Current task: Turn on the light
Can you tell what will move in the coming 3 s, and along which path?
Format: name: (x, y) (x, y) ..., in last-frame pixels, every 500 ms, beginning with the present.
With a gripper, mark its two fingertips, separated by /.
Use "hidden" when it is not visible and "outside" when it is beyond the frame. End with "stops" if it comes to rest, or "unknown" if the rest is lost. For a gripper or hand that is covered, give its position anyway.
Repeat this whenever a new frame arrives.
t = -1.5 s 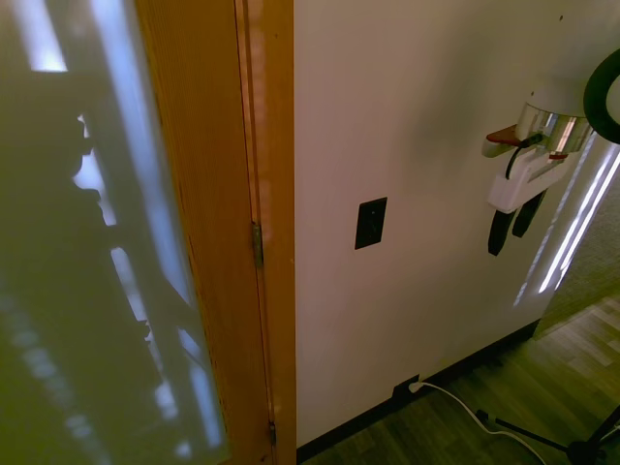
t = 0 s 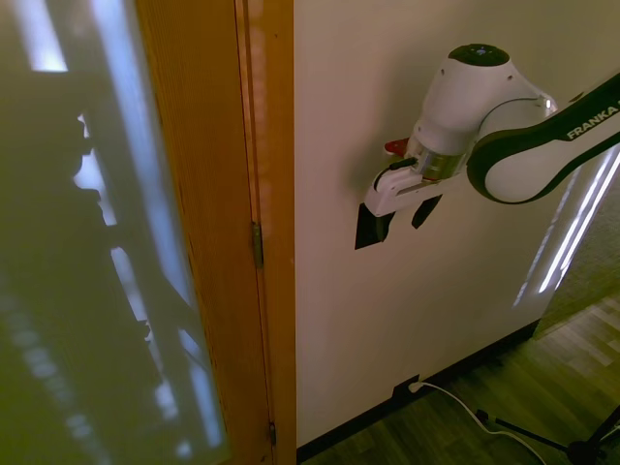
robot gripper: (381, 241)/(416, 229) (373, 242)/(407, 231) (365, 243)/(399, 234) (363, 242)/(391, 235) (368, 238)/(384, 235) (372, 235)/(379, 234) (378, 220)/(382, 219)

